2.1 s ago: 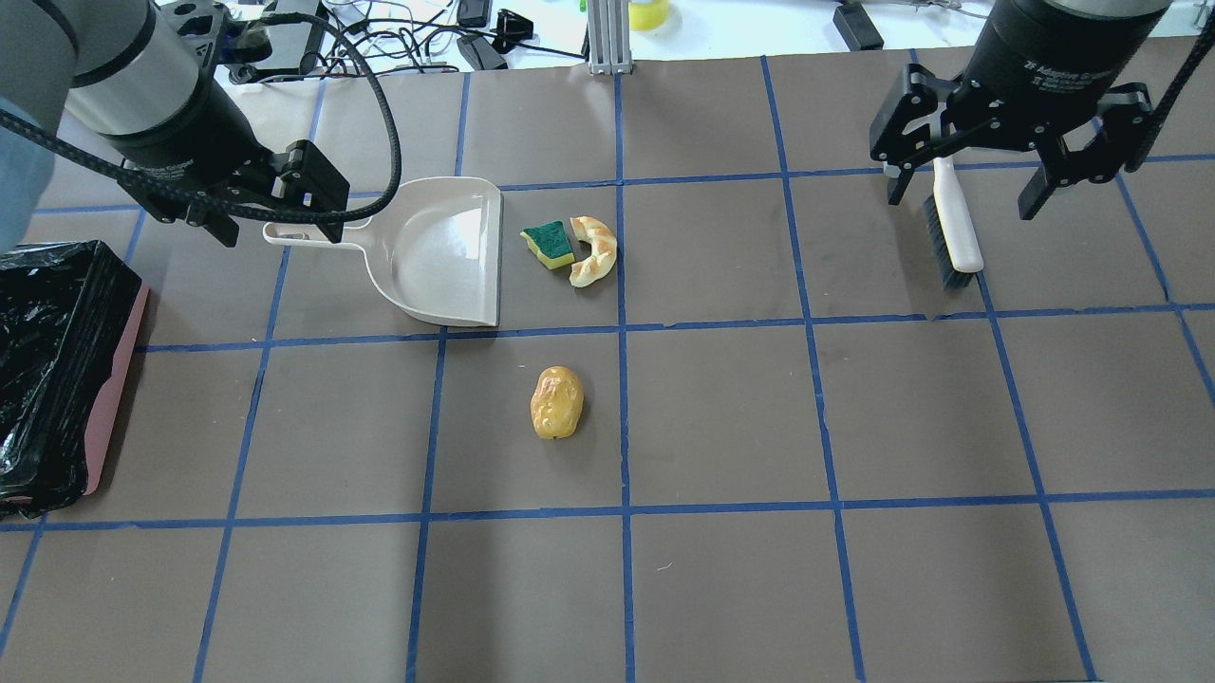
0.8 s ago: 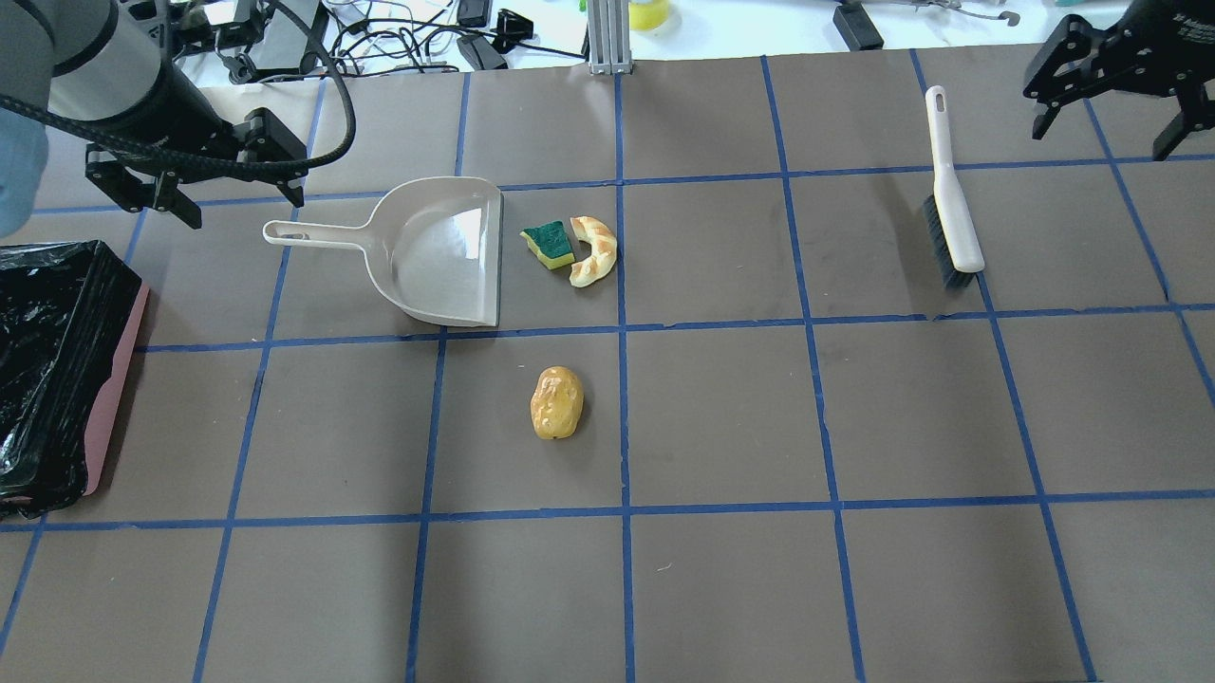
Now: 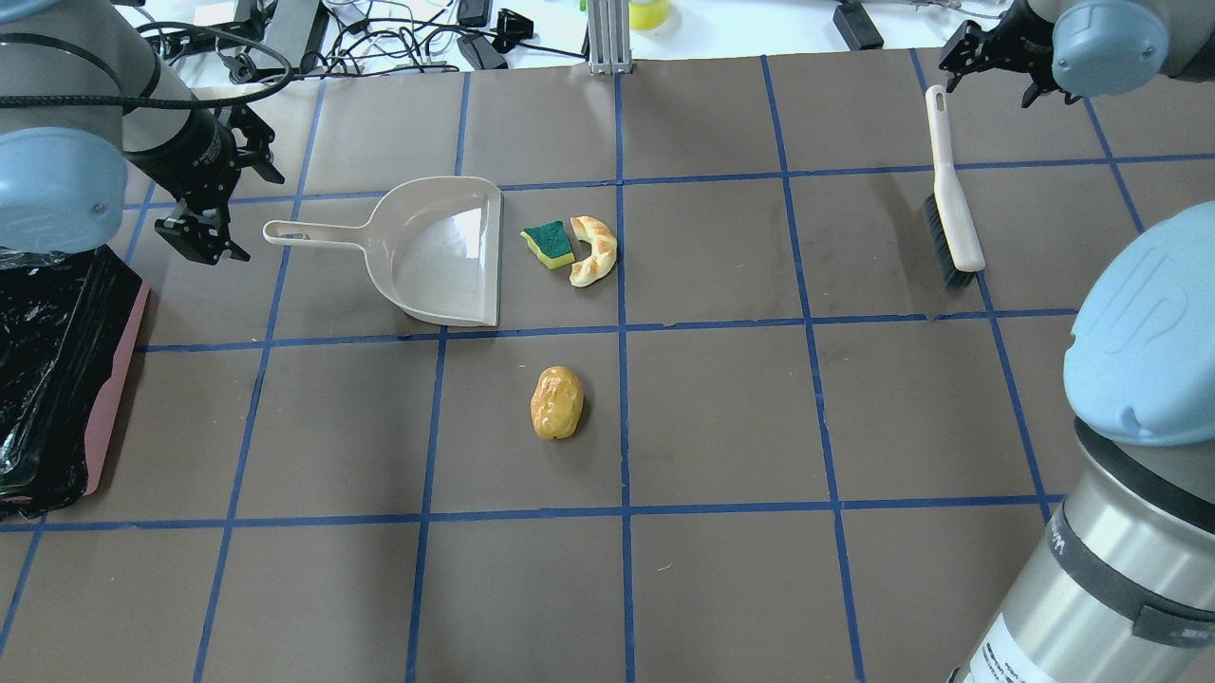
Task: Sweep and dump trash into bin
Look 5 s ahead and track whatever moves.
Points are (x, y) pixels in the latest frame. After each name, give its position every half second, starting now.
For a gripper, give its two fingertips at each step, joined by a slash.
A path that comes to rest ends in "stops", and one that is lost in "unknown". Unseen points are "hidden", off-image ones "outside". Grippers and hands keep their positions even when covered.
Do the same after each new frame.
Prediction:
white hand brush: (951, 197) (951, 197) (951, 197) (951, 197) (951, 197) (931, 197) (900, 193) (826, 190) (742, 199) (676, 216) (615, 228)
robot's left gripper: (245, 257)/(276, 187) (286, 257)/(302, 194) (307, 258)/(320, 199) (317, 260)/(329, 203) (315, 250)/(320, 221) (312, 238)/(315, 217) (292, 240)/(296, 219) (288, 237)/(293, 216) (312, 240)/(316, 219) stops
robot's right gripper: (952, 90)/(1022, 105) (922, 125)/(986, 139) (932, 136)/(998, 148) (918, 128)/(976, 141) (921, 133)/(960, 141) (929, 142)/(947, 145) (897, 130)/(915, 133) (818, 126)/(836, 128) (738, 134)/(756, 137) (673, 157)/(691, 162) (631, 171)/(648, 178)

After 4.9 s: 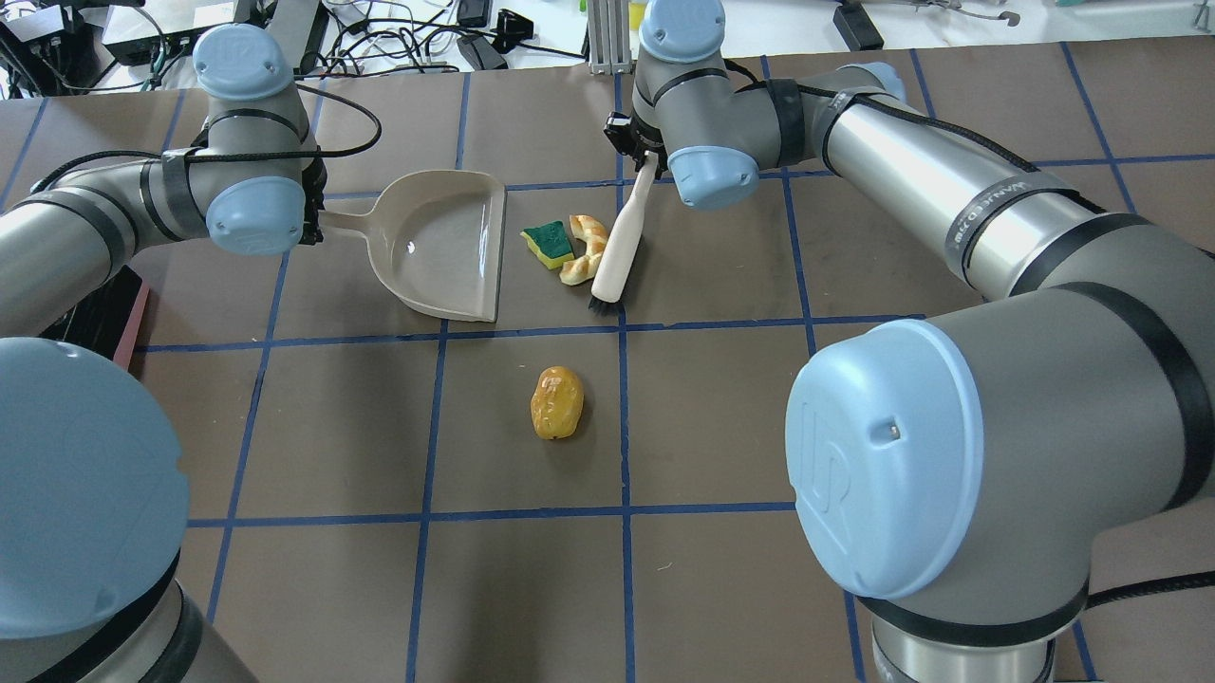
beige dustpan: (420, 241) (420, 241) (420, 241) (420, 241) (420, 238) (420, 259) (421, 303) (417, 347) (418, 364) stops
white hand brush: (626, 230) (577, 224) (527, 219) (480, 227) (518, 220) (596, 254) (669, 332) (680, 378) (659, 393) (630, 399) (594, 395)
green and yellow sponge: (549, 243) (507, 227) (466, 212) (446, 208) (438, 205) (440, 226) (442, 269) (439, 310) (441, 327) stops
curved croissant: (587, 249) (540, 237) (494, 226) (457, 227) (448, 228) (451, 251) (453, 294) (451, 336) (452, 353) stops
robot's left gripper: (315, 241)/(319, 221) (315, 241)/(319, 221) (315, 241)/(318, 220) (316, 241)/(319, 220) (316, 239)/(319, 218) (316, 242)/(320, 221) (311, 297)/(316, 275) (299, 343)/(305, 320) (303, 374)/(309, 351) stops
robot's right gripper: (641, 168)/(657, 174) (604, 171)/(620, 179) (557, 157)/(572, 167) (502, 166)/(517, 177) (560, 146)/(576, 157) (647, 177)/(664, 187) (718, 265)/(736, 276) (726, 303)/(744, 314) (716, 316)/(733, 326) (680, 319)/(696, 330) (654, 322)/(670, 334)

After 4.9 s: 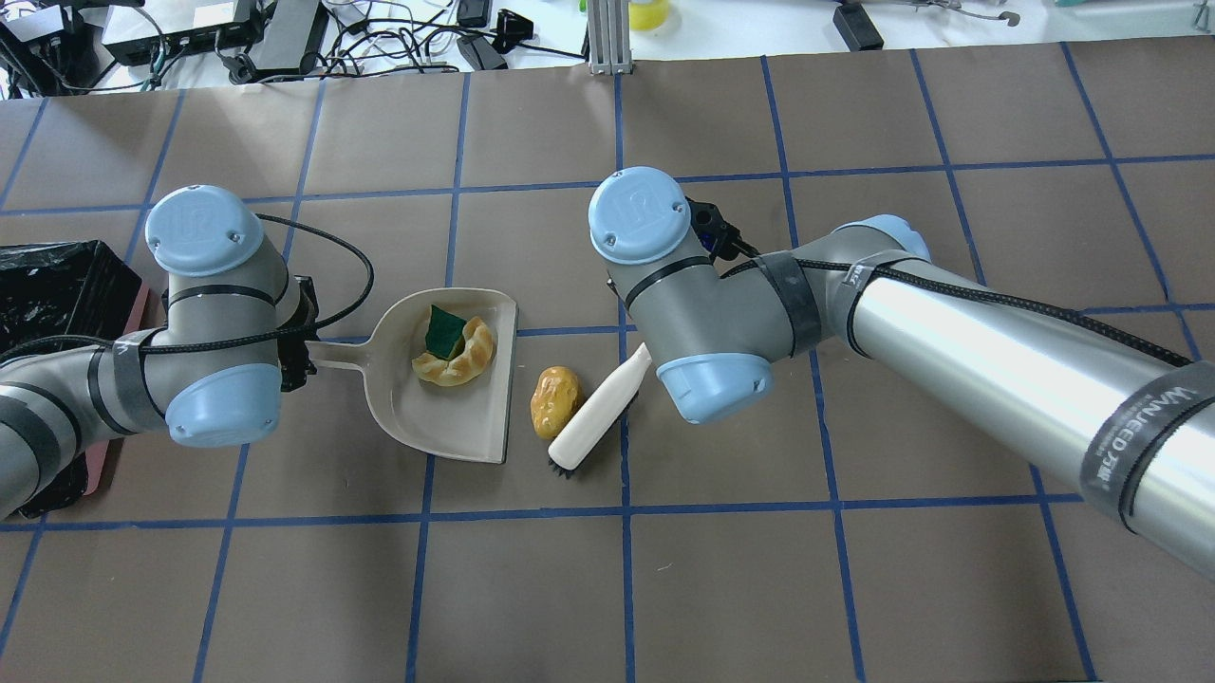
beige dustpan: (421, 370) (421, 370) (421, 370) (421, 369) (421, 366) (420, 354) (414, 313) (409, 272) (383, 237) (264, 226) (112, 265)
white hand brush: (607, 402) (550, 373) (496, 353) (455, 341) (461, 358) (504, 359) (655, 318) (807, 277) (934, 239) (952, 219) (933, 200)
green and yellow sponge: (444, 332) (444, 332) (431, 338) (420, 344) (421, 346) (420, 337) (413, 298) (406, 259) (380, 224) (265, 211) (119, 250)
curved croissant: (456, 359) (456, 359) (456, 368) (456, 373) (458, 359) (458, 340) (451, 305) (444, 270) (417, 238) (299, 227) (147, 270)
yellow potato-shaped lump: (554, 400) (519, 363) (489, 329) (467, 302) (467, 302) (465, 291) (459, 247) (452, 204) (426, 166) (315, 152) (170, 193)
robot's left gripper: (310, 373)/(314, 349) (311, 373)/(315, 349) (312, 373)/(316, 350) (312, 372)/(316, 349) (311, 367)/(315, 344) (314, 362)/(318, 339) (333, 347)/(336, 323) (328, 305)/(331, 280) (269, 257)/(271, 232) (145, 244)/(149, 218) outside
robot's right gripper: (660, 325)/(676, 336) (613, 297)/(628, 309) (575, 270)/(588, 283) (519, 279)/(531, 294) (505, 304)/(517, 319) (554, 282)/(569, 294) (669, 223)/(688, 233) (831, 176)/(853, 182) (923, 181)/(944, 183) (928, 155)/(947, 155) (905, 135)/(923, 136)

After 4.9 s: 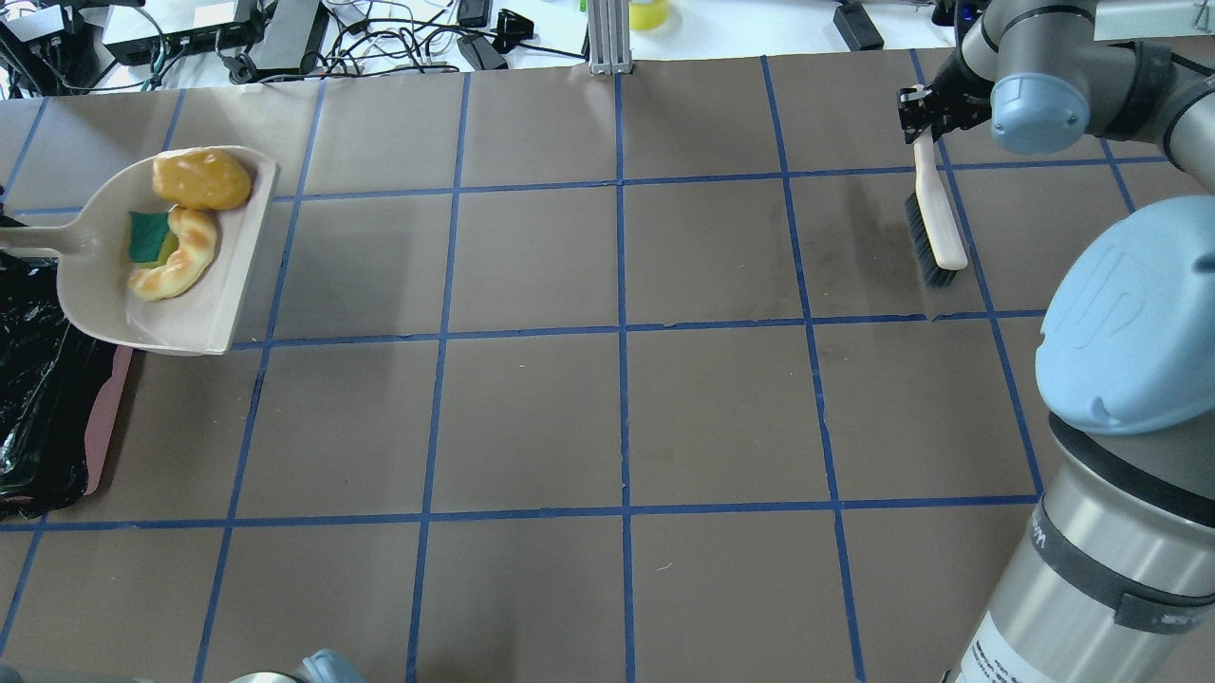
beige dustpan: (140, 250) (18, 312) (5, 319) (5, 319) (5, 323) (5, 323) (9, 311) (7, 311) hidden hidden hidden
green and yellow sponge: (150, 237) (17, 292) hidden hidden hidden hidden hidden hidden hidden hidden hidden
curved croissant: (178, 256) (42, 316) hidden hidden hidden hidden hidden hidden (11, 425) stops
yellow potato-shaped lump: (201, 180) (65, 236) hidden hidden hidden hidden (2, 302) hidden (44, 366) stops
robot's left gripper: (23, 268)/(30, 240) outside outside outside outside outside outside outside outside outside outside
robot's right gripper: (910, 139)/(928, 139) (903, 136)/(921, 136) (903, 140)/(920, 139) (897, 140)/(933, 138) (919, 113)/(960, 111) (892, 78)/(935, 78) (828, 76)/(878, 77) (837, 81)/(904, 82) (849, 94)/(911, 94) (836, 108)/(928, 110) (831, 118)/(933, 121)

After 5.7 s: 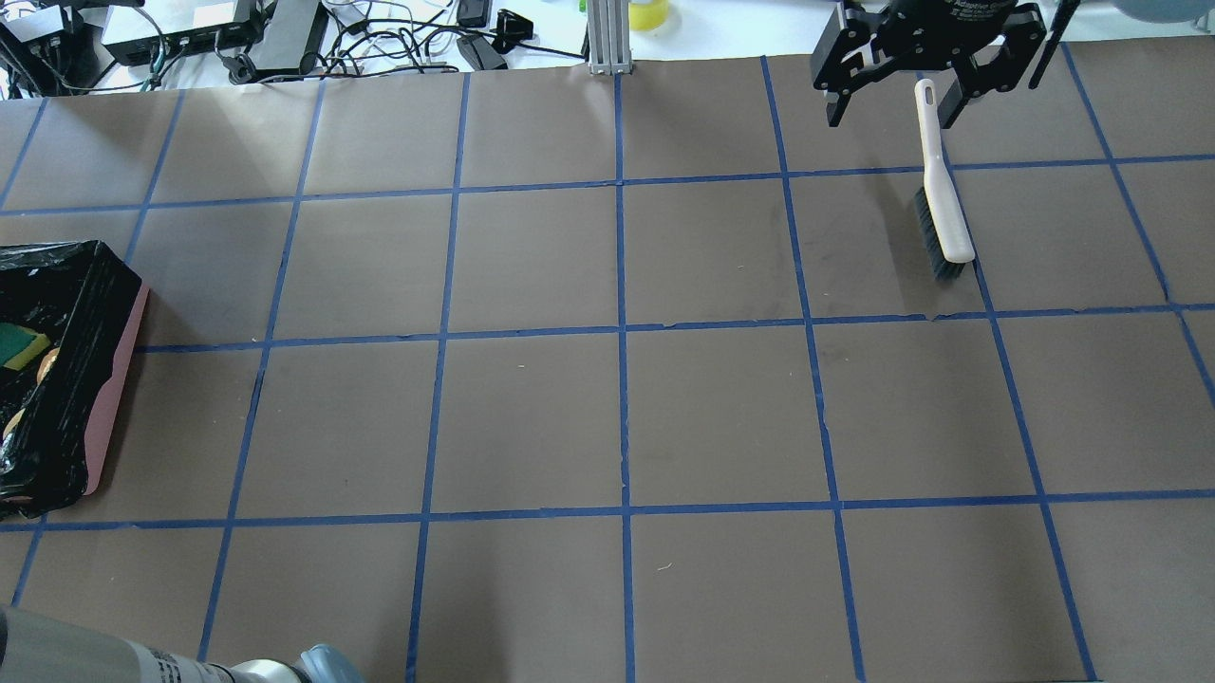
beige dustpan: hidden hidden (75, 241) (189, 234) (303, 227) (354, 227) (389, 229) (414, 229) stops
robot's left gripper: outside outside outside (109, 186)/(121, 162) (194, 206)/(203, 183) (240, 224)/(246, 202) (290, 236)/(295, 216) (309, 234)/(313, 214) (309, 233)/(313, 213) (310, 236)/(314, 216) (297, 236)/(306, 188)

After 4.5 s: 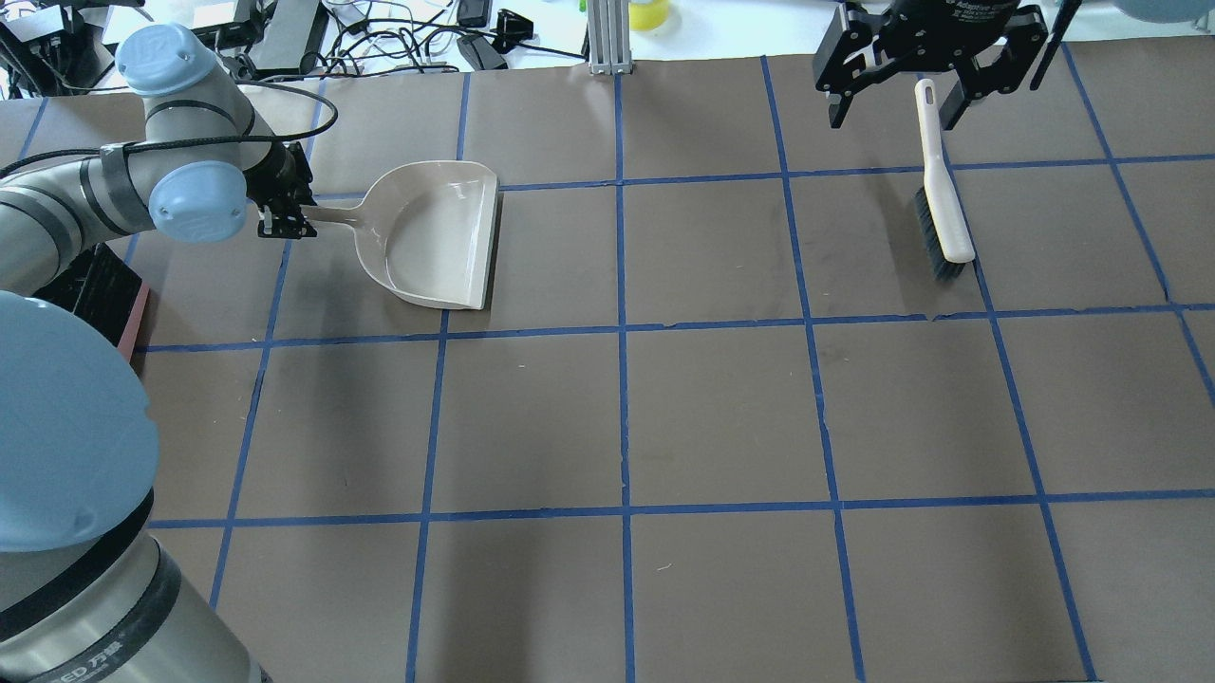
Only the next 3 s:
robot's left gripper: (311, 236)/(314, 216) (297, 237)/(306, 192) (276, 198)/(308, 139) (229, 166)/(300, 133) (227, 132)/(311, 116) (233, 199)/(321, 195) (269, 199)/(359, 203)

